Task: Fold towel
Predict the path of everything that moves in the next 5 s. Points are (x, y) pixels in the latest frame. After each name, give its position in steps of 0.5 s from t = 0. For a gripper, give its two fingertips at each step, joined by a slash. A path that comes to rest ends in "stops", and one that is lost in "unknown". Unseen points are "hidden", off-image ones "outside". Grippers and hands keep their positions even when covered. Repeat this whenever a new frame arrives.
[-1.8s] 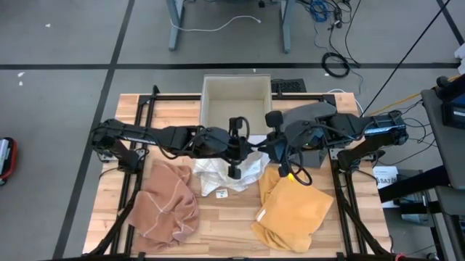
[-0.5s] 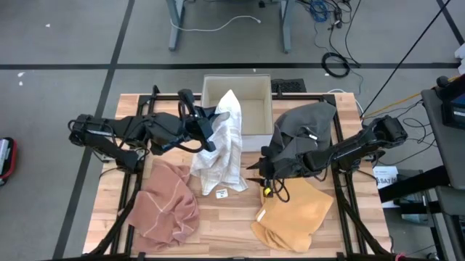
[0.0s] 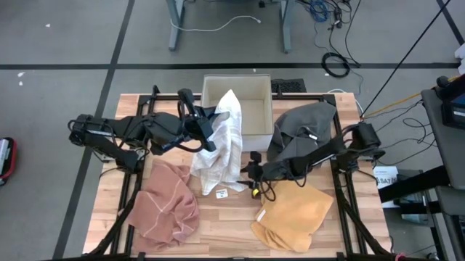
white plaid towel: (222, 150) (222, 151) (236, 167) (242, 170) stops
robot's left gripper: (223, 105)/(223, 105) (222, 108)/(222, 108) (208, 141)/(208, 141) (203, 149)/(204, 155) (199, 150)/(201, 156) (212, 169)/(211, 175) (210, 163)/(209, 168) (207, 155)/(207, 161) (209, 154)/(210, 159) (214, 153)/(215, 157) (211, 151)/(212, 154)
robot's right gripper: (236, 182)/(236, 174) (237, 180)/(237, 179) (276, 165)/(276, 165) (290, 162)/(290, 162) (290, 163)/(290, 163) (289, 165)/(289, 165) stops

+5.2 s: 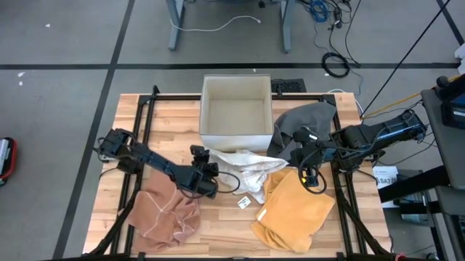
white plaid towel: (244, 170) (240, 163) (244, 139) (240, 122) (213, 135) (174, 161) (190, 156) (201, 156) (204, 151) stops
robot's left gripper: (209, 150)/(209, 151) (201, 130)/(201, 130) (164, 87)/(164, 87) (143, 65)/(143, 65) (109, 44)/(109, 44) (151, 80)/(151, 80) (188, 95)/(188, 95) (215, 80)/(215, 80) (215, 70)/(215, 70) stops
robot's right gripper: (286, 165)/(286, 165) (286, 162)/(286, 162) (309, 110)/(309, 110) (330, 86)/(330, 86) (356, 61)/(356, 61) (321, 99)/(321, 99) (281, 142)/(280, 138) (248, 160)/(248, 152) (234, 167)/(235, 160) (227, 163)/(228, 159) (223, 165)/(225, 161)

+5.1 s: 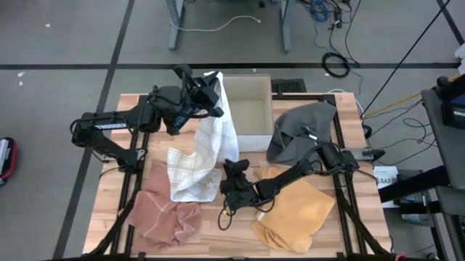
white plaid towel: (205, 149) (205, 149) (206, 149) (207, 159) (205, 165) stops
robot's left gripper: (218, 71)/(218, 71) (220, 76)/(220, 76) (219, 76)/(219, 76) (228, 95)/(228, 95) (229, 118)/(229, 118) (231, 123)/(231, 123) (232, 128)/(232, 128) (229, 130)/(229, 130) (232, 140)/(232, 140) (223, 137)/(223, 137) (215, 134)/(215, 134)
robot's right gripper: (225, 161)/(226, 157) (228, 149)/(229, 149) (231, 168)/(231, 168) (230, 156)/(234, 149) (232, 146)/(235, 141) (227, 139)/(231, 134) (233, 127)/(238, 122) (240, 128)/(244, 124) (237, 127)/(241, 123) (244, 130)/(248, 126) (242, 137)/(245, 132)

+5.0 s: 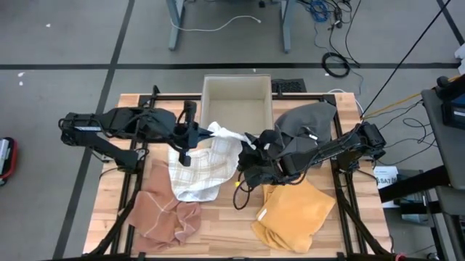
white plaid towel: (206, 164) (205, 165) (204, 166) (204, 166) (212, 160) (236, 155) (267, 162) (258, 171) (252, 171) (246, 171) (243, 176)
robot's left gripper: (215, 134)/(215, 134) (215, 131)/(215, 131) (215, 131)/(215, 131) (216, 130)/(216, 130) (214, 113)/(214, 113) (220, 104)/(220, 104) (222, 100)/(222, 100) (225, 95)/(225, 95) (202, 95)/(202, 95) (187, 99)/(187, 99) (205, 145)/(205, 145)
robot's right gripper: (242, 137)/(245, 132) (246, 144)/(249, 140) (240, 158)/(243, 153) (246, 164)/(247, 162) (254, 151)/(254, 151) (286, 135)/(286, 135) (311, 172)/(311, 172) (294, 209)/(294, 209) (280, 195)/(280, 195) (272, 196)/(272, 196) (271, 196)/(271, 196)

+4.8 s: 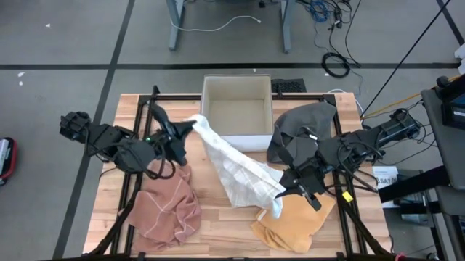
white plaid towel: (242, 171) (241, 180) (233, 189) (225, 199) (223, 200) stops
robot's left gripper: (198, 122)/(198, 122) (197, 161)/(197, 161) (178, 178)/(178, 178) (163, 188)/(163, 188) (156, 192)/(156, 193) (155, 192)/(155, 198) (167, 186)/(167, 193) (203, 190)/(202, 197) (224, 211)/(221, 216) (232, 225)/(229, 231) (230, 229)/(229, 231)
robot's right gripper: (271, 196)/(271, 196) (272, 200)/(272, 200) (252, 221)/(252, 221) (225, 231)/(225, 231) (222, 228)/(217, 224) (235, 236)/(225, 228) (230, 238)/(221, 229) (238, 230)/(232, 221) (248, 238)/(243, 228) (252, 230)/(249, 219) (252, 230)/(249, 220)

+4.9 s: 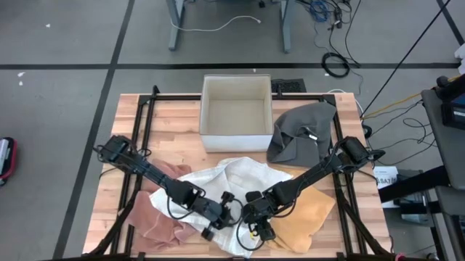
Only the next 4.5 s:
robot's left gripper: (234, 226)/(231, 230) (224, 237)/(224, 237) outside outside (229, 208)/(226, 216) (238, 176)/(235, 183) (237, 186)/(233, 193) (237, 191)/(233, 197) (241, 176)/(238, 183) (250, 163)/(247, 171)
robot's right gripper: (252, 230)/(249, 220) (253, 231)/(249, 220) (253, 231)/(249, 220) (253, 225)/(249, 214) (274, 191)/(275, 180) (293, 184)/(295, 174) (286, 183)/(288, 173) (284, 179)/(285, 174) (279, 170)/(279, 170) (272, 165)/(272, 165)

